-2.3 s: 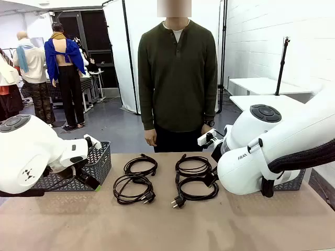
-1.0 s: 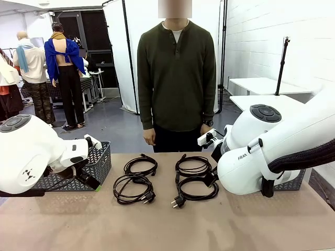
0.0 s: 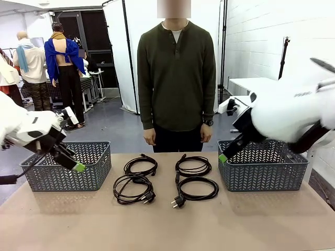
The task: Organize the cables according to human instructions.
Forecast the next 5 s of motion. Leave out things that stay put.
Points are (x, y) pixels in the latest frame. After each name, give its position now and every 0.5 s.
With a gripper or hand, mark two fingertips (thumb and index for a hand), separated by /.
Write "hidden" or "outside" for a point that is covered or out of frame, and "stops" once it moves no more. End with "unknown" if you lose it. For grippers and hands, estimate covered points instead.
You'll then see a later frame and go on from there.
hand on the left: (154, 142)/(155, 145) (154, 142)/(156, 145) (155, 142)/(156, 145) (156, 141)/(157, 145) (157, 140)/(158, 143) (158, 137)/(159, 140) (162, 137)/(162, 140) (159, 139)/(159, 143) (153, 141)/(154, 145) (148, 141)/(149, 144) (150, 142)/(151, 145)
hand on the right: (202, 139)/(201, 142) (202, 139)/(201, 142) (202, 139)/(201, 142) (208, 139)/(209, 144) (228, 134)/(237, 140) (239, 135)/(252, 138) (238, 137)/(252, 141) (238, 136)/(253, 139) stops
robot's left gripper: (82, 169)/(73, 156) (72, 163)/(68, 150) stops
robot's right gripper: (236, 148)/(222, 159) (241, 142)/(229, 152) (242, 142)/(230, 153) (242, 142)/(230, 152) (242, 142)/(230, 153) (242, 142)/(230, 153) (242, 142)/(230, 153) (242, 142)/(230, 153) (242, 142)/(230, 153) (239, 142)/(225, 152) (219, 144)/(202, 151)

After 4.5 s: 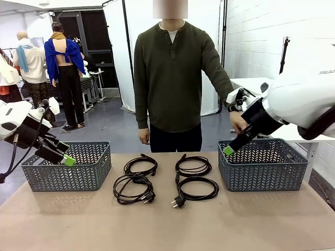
robot's right gripper: (239, 142)/(225, 152) (219, 144)/(202, 151) (208, 157)/(188, 163) (207, 159)/(188, 165) (207, 159)/(187, 164) (204, 164)/(182, 166) (199, 174)/(177, 176) (198, 181)/(176, 184) (196, 183)/(175, 186) (196, 185)/(175, 189) (197, 187)/(176, 191)

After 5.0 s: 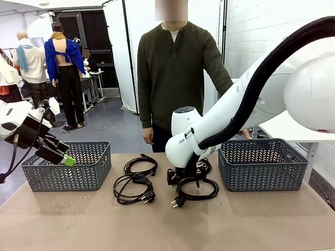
black power cable with plug: (196, 189) (197, 189) (200, 189) (197, 176) (193, 164) (206, 147) (233, 141) (237, 141) (241, 141) (251, 138) (256, 141)
hand on the right: (239, 134)/(251, 139) (239, 134)/(251, 139) (239, 134)/(251, 139) (238, 134)/(251, 139) (237, 133)/(250, 139) (204, 138)/(205, 141) (206, 136)/(206, 140) (204, 138)/(204, 141) stops
robot's right gripper: (197, 187)/(176, 191) (191, 190)/(179, 193) (185, 191)/(182, 192) (181, 187)/(178, 188) (178, 166)/(175, 167) (199, 151)/(197, 154) (232, 144)/(231, 147) (237, 144)/(236, 147) (240, 145)/(239, 147) (253, 141)/(254, 143) (258, 144)/(259, 146)

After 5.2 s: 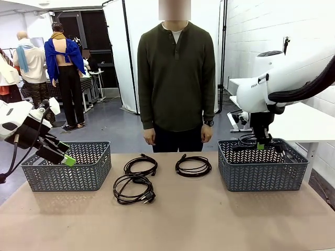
black power cable with plug: (257, 143) (255, 146) (254, 169) stops
hand on the right: (203, 139)/(202, 142) (203, 139)/(202, 142) (203, 139)/(202, 142) (203, 139)/(202, 142) (203, 139)/(202, 142) (203, 139)/(202, 142) (203, 139)/(202, 142) (203, 139)/(202, 142) (203, 139)/(202, 142) (203, 139)/(203, 142) (212, 140)/(216, 144)
robot's right gripper: (259, 147)/(260, 149) (257, 150)/(258, 152) (255, 147)/(258, 155) (255, 141)/(261, 153) (254, 141)/(261, 153) (254, 140)/(260, 153) (244, 139)/(243, 151) (227, 145)/(222, 158) (221, 150)/(216, 164) stops

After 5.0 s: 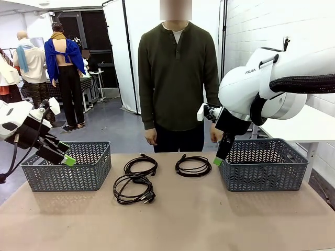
hand on the left: (155, 142)/(157, 145) (158, 140)/(159, 144) (162, 138)/(163, 142) (164, 139)/(164, 143) (161, 140)/(161, 144) (156, 141)/(157, 145) stops
hand on the right: (212, 140)/(216, 144) (233, 134)/(243, 138) (241, 135)/(251, 139) (242, 137)/(253, 140) stops
robot's right gripper: (221, 149)/(216, 164) (221, 149)/(216, 164) (221, 149)/(216, 164) (221, 149)/(216, 164) (221, 149)/(216, 164) (218, 146)/(210, 158) (207, 138)/(192, 144) (202, 140)/(184, 143) (200, 141)/(182, 143) (200, 141)/(182, 143) (196, 145)/(176, 142)

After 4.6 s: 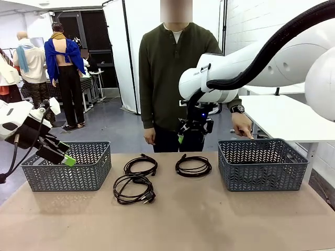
robot's right gripper: (200, 142)/(181, 142) (196, 146)/(176, 142) (194, 151)/(176, 146) (192, 153)/(175, 148) (192, 154)/(174, 149) (189, 158)/(172, 154) (189, 161)/(172, 156) (190, 165)/(173, 161) (191, 169)/(174, 165) (192, 168)/(175, 166) (187, 167)/(177, 165)

